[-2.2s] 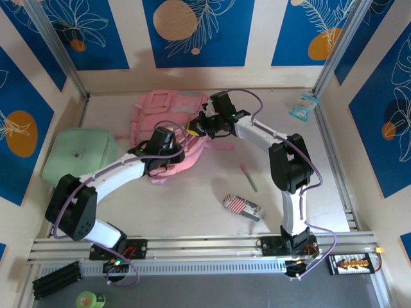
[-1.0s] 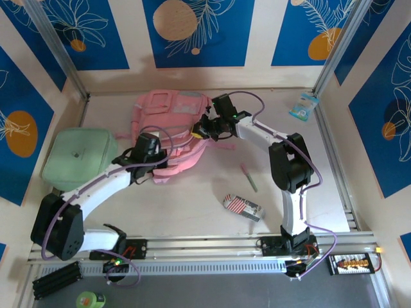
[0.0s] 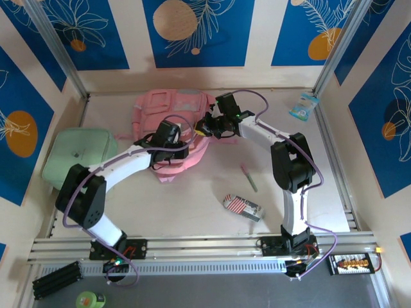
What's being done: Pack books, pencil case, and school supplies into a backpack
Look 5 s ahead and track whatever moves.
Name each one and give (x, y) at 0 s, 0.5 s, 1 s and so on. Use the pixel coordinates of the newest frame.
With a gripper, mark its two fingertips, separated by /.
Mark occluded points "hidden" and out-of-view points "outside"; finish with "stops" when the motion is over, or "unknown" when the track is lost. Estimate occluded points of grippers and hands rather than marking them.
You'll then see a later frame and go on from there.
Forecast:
pink backpack: (173, 132) (173, 131) (173, 132) (172, 132) (180, 131) (187, 130) (192, 129) (194, 129) (197, 130) stops
left gripper: (184, 146)/(184, 153) (183, 147)/(183, 150) (172, 149)/(172, 151) (155, 147)/(155, 149) (163, 147)/(163, 149) (171, 146)/(171, 150) (178, 147)/(178, 151) (184, 149)/(183, 152) (189, 150)/(188, 153) (181, 149)/(180, 151) (170, 138)/(170, 143)
right gripper: (196, 133)/(199, 135) (197, 133)/(200, 135) (196, 133)/(198, 135) (196, 133)/(198, 135) (199, 133)/(205, 139) (203, 133)/(212, 143) (204, 133)/(214, 144) (203, 135)/(210, 142) (202, 136)/(205, 139) (205, 137)/(208, 139) (209, 137)/(213, 142)

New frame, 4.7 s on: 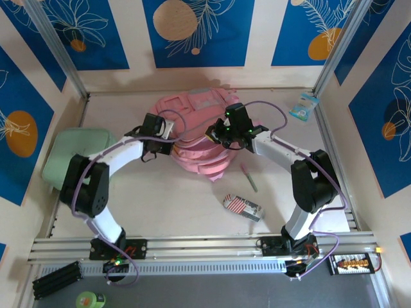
striped pencil case: (243, 207) (243, 207) (243, 207) (243, 205) (237, 195) (231, 190) (229, 194) (229, 195) (238, 187) (242, 164) (243, 148)
left gripper: (176, 148)/(175, 150) (168, 135)/(167, 144) (165, 130)/(165, 139) (167, 130)/(167, 139) (169, 131)/(169, 139) (170, 131)/(170, 139) (171, 131)/(171, 139) (173, 130)/(172, 139) (192, 135)/(188, 142) (203, 142)/(197, 147) (204, 133)/(199, 137)
right gripper: (207, 137)/(209, 140) (213, 137)/(219, 144) (233, 191)/(249, 193) (237, 197)/(256, 201) (234, 187)/(254, 191) (226, 182)/(244, 180) (221, 196)/(237, 189) (223, 197)/(236, 190) (231, 188)/(246, 185) (234, 163)/(248, 166) (235, 147)/(248, 153)

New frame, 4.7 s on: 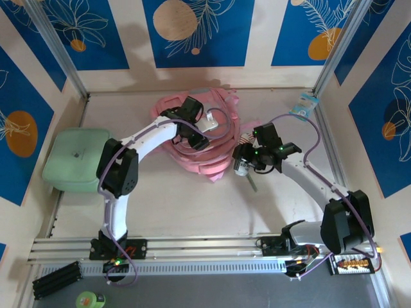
pink backpack: (198, 130) (199, 130) (201, 130) (203, 128) (203, 127) (202, 129) (202, 130) (202, 130) (199, 126) (186, 124) (187, 122)
striped pencil case: (244, 155) (242, 144) (233, 130) (215, 116) (211, 113) hidden hidden hidden hidden hidden hidden
left gripper: (207, 144)/(201, 150) (202, 126)/(198, 129) (200, 109)/(198, 111) (200, 102)/(199, 104) (201, 101)/(199, 106) (191, 113)/(191, 121) (177, 130)/(169, 141) (177, 135)/(168, 145) (173, 136)/(170, 140) (162, 139)/(160, 142) (165, 135)/(163, 138)
right gripper: (236, 153)/(249, 158) (234, 142)/(247, 149) (225, 129)/(237, 137) (209, 118)/(218, 130) (212, 121)/(223, 134) (225, 131)/(236, 142) (224, 134)/(235, 143) (221, 134)/(230, 142) (216, 129)/(223, 136) (202, 124)/(206, 129) (190, 132)/(193, 139)

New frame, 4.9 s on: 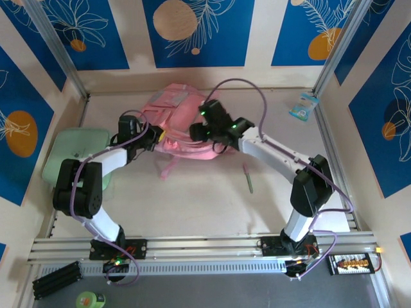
left gripper: (164, 135)/(162, 138) (166, 135)/(164, 138) (168, 135)/(166, 137) (169, 135)/(167, 137) (171, 135)/(169, 137) (172, 135)/(170, 137) (171, 135)/(169, 138) (171, 135)/(169, 138) (169, 135)/(167, 138) (169, 135)/(167, 137) (154, 125)/(150, 131)
right gripper: (192, 131)/(195, 139) (182, 136)/(186, 141) (172, 141)/(176, 144) (182, 141)/(185, 145) (191, 142)/(193, 145) (198, 142)/(200, 145) (203, 141)/(205, 144) (208, 140)/(209, 142) (208, 139)/(209, 142) (209, 140)/(210, 142) (197, 142)/(198, 144)

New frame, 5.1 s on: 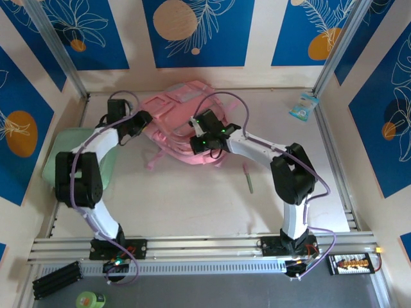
pink backpack: (186, 122) (182, 124) (178, 125) (173, 126) (167, 127) (164, 129) stops
left gripper: (150, 123)/(145, 129) (152, 129)/(148, 134) (153, 135)/(150, 140) (149, 137)/(145, 143) (141, 137)/(135, 145) (144, 140)/(136, 152) (146, 138)/(138, 155) (146, 145)/(142, 153) (147, 148)/(144, 153) (149, 149)/(146, 153) (150, 150)/(148, 153)
right gripper: (194, 142)/(195, 145) (185, 143)/(186, 146) (176, 144)/(178, 146) (174, 142)/(175, 145) (175, 139)/(176, 142) (167, 143)/(168, 145) (162, 145)/(164, 148) (174, 146)/(176, 149) (179, 139)/(181, 143) (179, 127)/(182, 133) (179, 119)/(182, 127)

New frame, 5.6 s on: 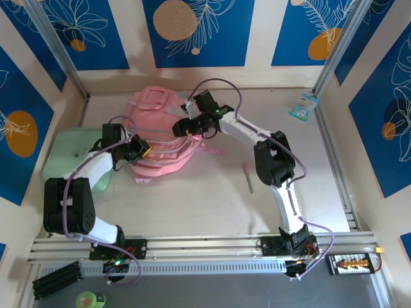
pink backpack: (164, 132) (164, 132) (168, 131) (173, 130) (174, 130) (175, 130) (175, 130) (175, 130) (178, 130) (185, 131) (192, 133)
left gripper: (151, 150)/(148, 153) (151, 150)/(148, 153) (154, 149)/(151, 153) (159, 148)/(156, 152) (167, 144)/(166, 150) (177, 140)/(178, 147) (183, 142)/(183, 148) (182, 144)/(182, 148) (176, 143)/(176, 145) (176, 141)/(175, 144) (194, 144)/(193, 147)
right gripper: (176, 129)/(179, 135) (182, 136)/(184, 140) (182, 140)/(184, 143) (182, 144)/(184, 147) (186, 139)/(190, 144) (192, 131)/(198, 138) (193, 131)/(204, 138) (195, 133)/(200, 137) (200, 130)/(203, 132) (208, 126)/(212, 130) (208, 131)/(217, 140)

